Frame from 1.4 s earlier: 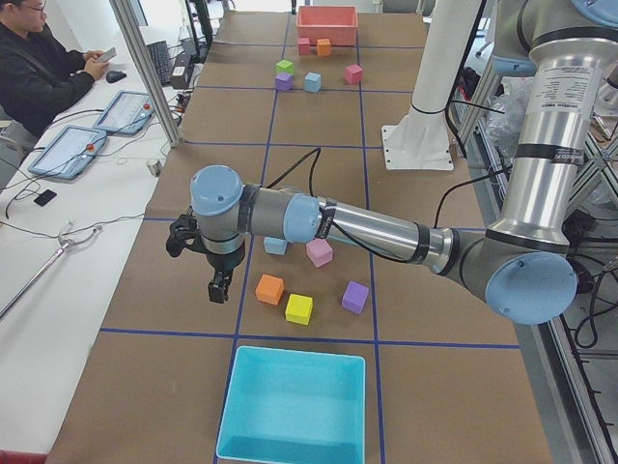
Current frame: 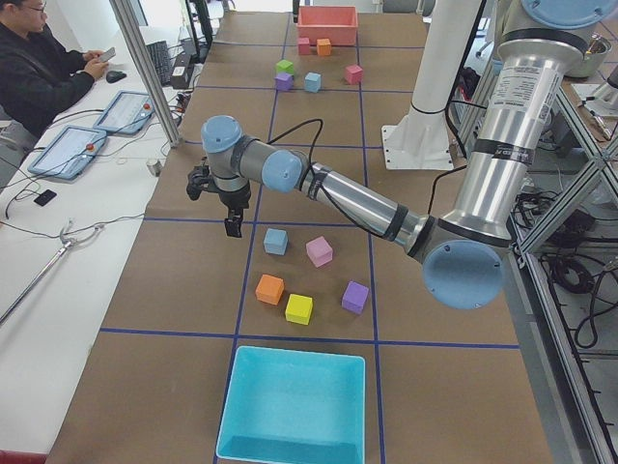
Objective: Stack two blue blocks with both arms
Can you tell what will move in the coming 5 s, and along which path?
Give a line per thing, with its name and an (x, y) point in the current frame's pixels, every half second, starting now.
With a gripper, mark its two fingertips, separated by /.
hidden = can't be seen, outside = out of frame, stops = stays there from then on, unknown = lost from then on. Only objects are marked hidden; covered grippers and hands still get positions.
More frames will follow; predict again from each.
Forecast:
robot's left gripper: (238, 236)/(245, 209) (249, 222)/(255, 199) (249, 228)/(254, 205) (250, 232)/(254, 208) (253, 233)/(256, 210) (255, 236)/(258, 213) (263, 241)/(266, 218) (266, 243)/(270, 221) (267, 243)/(270, 221) (267, 246)/(271, 223) (269, 250)/(273, 228)
robot's right gripper: (296, 22)/(297, 15) (304, 46)/(307, 38) (307, 65)/(311, 57) (307, 72)/(311, 63) (307, 77)/(311, 67) (306, 81)/(310, 71) (306, 81)/(310, 72) (307, 81)/(310, 71) (308, 82)/(311, 71) (309, 86)/(312, 75) (308, 89)/(312, 79)

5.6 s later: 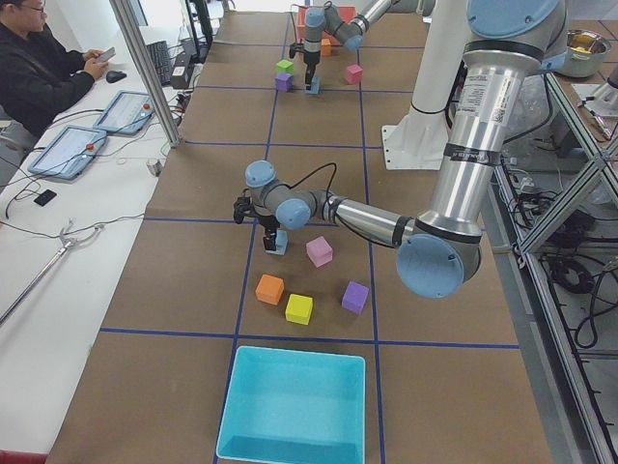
light blue block: (275, 242) (275, 242) (275, 241) (275, 240) (273, 229) (270, 214) (266, 198) (264, 188) (261, 179) (262, 172) (263, 166)
light blue block: (312, 84) (312, 86) (312, 86) (313, 86) (308, 90) (303, 100) (300, 112) hidden hidden hidden (287, 139)
robot's left gripper: (273, 249)/(277, 228) (273, 250)/(277, 229) (273, 250)/(277, 230) (274, 245)/(276, 233) (273, 236)/(275, 224) (268, 219)/(270, 208) (265, 203)/(266, 192) (263, 194)/(263, 183) (261, 184)/(260, 173) (262, 180)/(260, 169) (263, 172)/(261, 161)
robot's right gripper: (309, 89)/(311, 81) (309, 89)/(311, 83) (309, 89)/(311, 83) (310, 88)/(311, 83) (304, 92)/(306, 85) (302, 103)/(303, 96) (295, 120)/(295, 113) (289, 133)/(289, 125) (285, 138)/(285, 130) stops

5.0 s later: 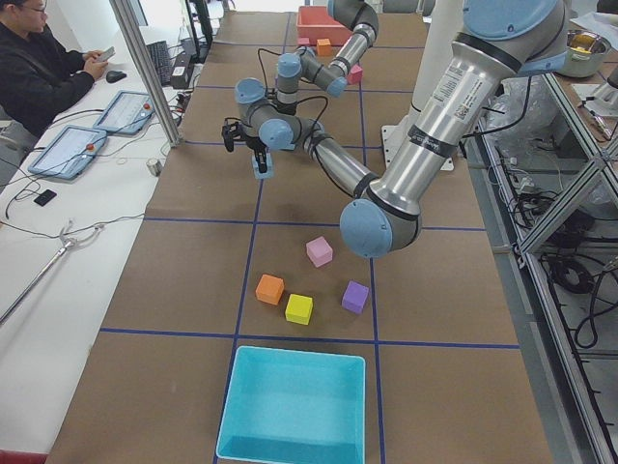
light blue block: (263, 166) (264, 154) (268, 137) (271, 125) (276, 123) (281, 124) stops
robot's left gripper: (263, 172)/(261, 161) (263, 161)/(261, 151) (269, 141)/(267, 131) (269, 128)/(270, 119) (279, 128)/(281, 120) (279, 128)/(282, 119) (280, 130)/(282, 121) (281, 130)/(284, 119) (278, 128)/(282, 114) (263, 125)/(270, 109) (241, 136)/(251, 119)
robot's right gripper: (284, 142)/(286, 133) (275, 130)/(278, 119) (267, 109)/(270, 99) (265, 98)/(267, 88) (264, 92)/(265, 82) (263, 91)/(265, 81) (263, 91)/(265, 82) (264, 91)/(265, 82) (263, 91)/(265, 81) (258, 76)/(261, 68) (258, 49)/(260, 41)

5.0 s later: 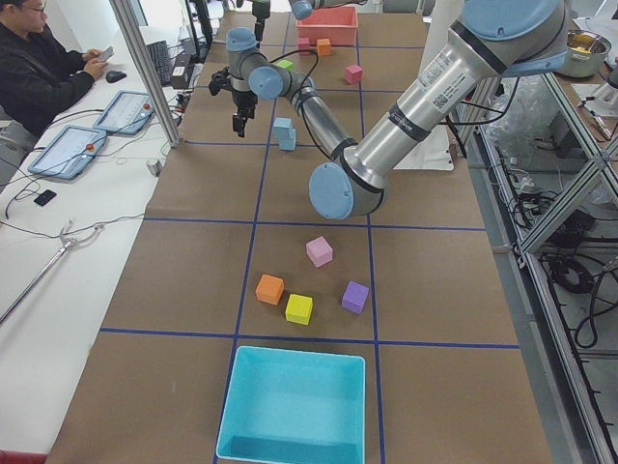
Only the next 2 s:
robot's left gripper: (241, 136)/(251, 119) (211, 169)/(226, 150) (197, 225)/(216, 201) (195, 291)/(216, 261) (199, 324)/(220, 292)
robot's right gripper: (258, 49)/(260, 41) (270, 26)/(270, 17) (282, 8)/(283, 1) (291, 1)/outside (297, 1)/outside

